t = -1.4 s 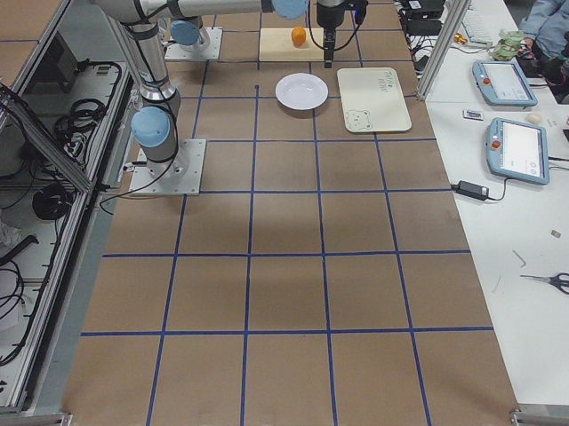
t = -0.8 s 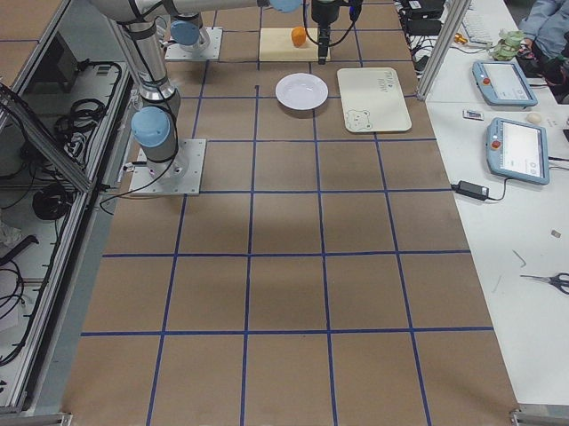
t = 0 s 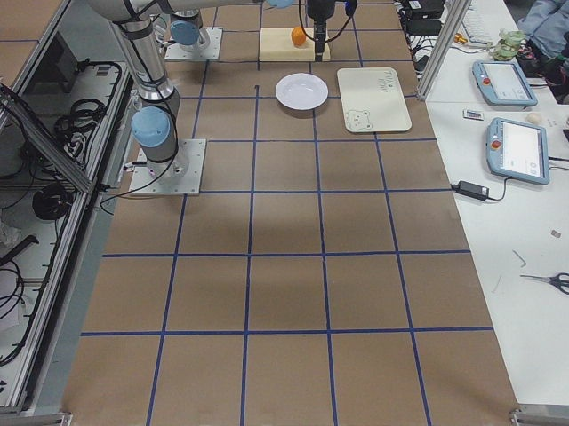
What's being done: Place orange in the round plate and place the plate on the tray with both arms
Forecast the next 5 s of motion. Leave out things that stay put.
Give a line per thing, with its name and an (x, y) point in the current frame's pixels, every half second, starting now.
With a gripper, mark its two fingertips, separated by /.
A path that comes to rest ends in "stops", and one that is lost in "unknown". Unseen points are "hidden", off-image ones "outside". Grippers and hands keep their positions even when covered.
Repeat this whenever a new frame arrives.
orange: (299, 36) (299, 36) (299, 36) (299, 36) (299, 36) (299, 36) (299, 36) (299, 36) (301, 45) (303, 58) (306, 70)
robot's left gripper: outside outside outside outside outside/(312, 0) (303, 11)/(305, 21) (298, 26)/(301, 36) (301, 33)/(304, 41) (310, 28)/(314, 35) (316, 44)/(323, 51) (309, 67)/(317, 73)

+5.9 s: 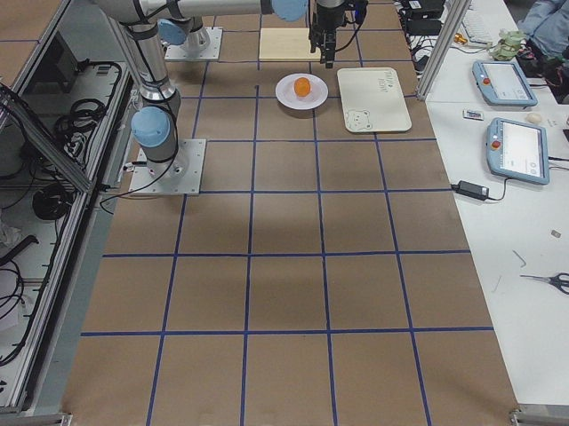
orange: (302, 87) hidden hidden hidden hidden hidden hidden (317, 82) (329, 77) hidden hidden
white round plate: (301, 91) (301, 91) (301, 91) (301, 91) (301, 91) (302, 91) (302, 91) (306, 88) (322, 82) (351, 79) (368, 86)
robot's left gripper: (313, 53)/(322, 63) (324, 15)/(330, 27) (323, 4)/(329, 16) stops
robot's right gripper: (329, 50)/(329, 68) (331, 62)/(331, 81) (314, 81)/(313, 102) (304, 91)/(303, 112) (304, 91)/(303, 112) (305, 93)/(303, 113) (303, 96)/(302, 111) (305, 102)/(304, 103) (316, 94)/(316, 96) (353, 91)/(353, 92) (370, 101)/(370, 103)

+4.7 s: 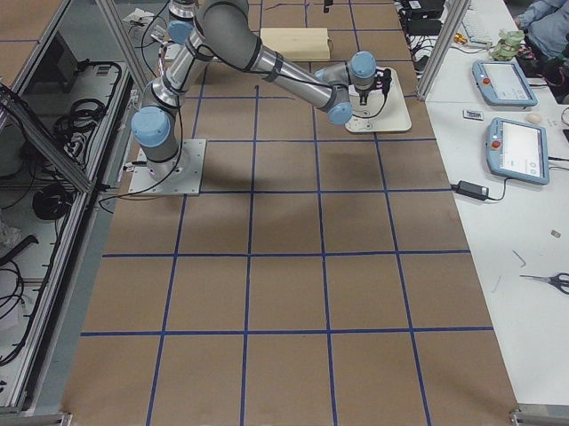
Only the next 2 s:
white round plate: (365, 81) (371, 89) stops
robot's right gripper: (365, 94)/(365, 96) (371, 103)/(370, 105) (378, 97)/(377, 114) (378, 87)/(380, 105) (347, 55)/(349, 71)

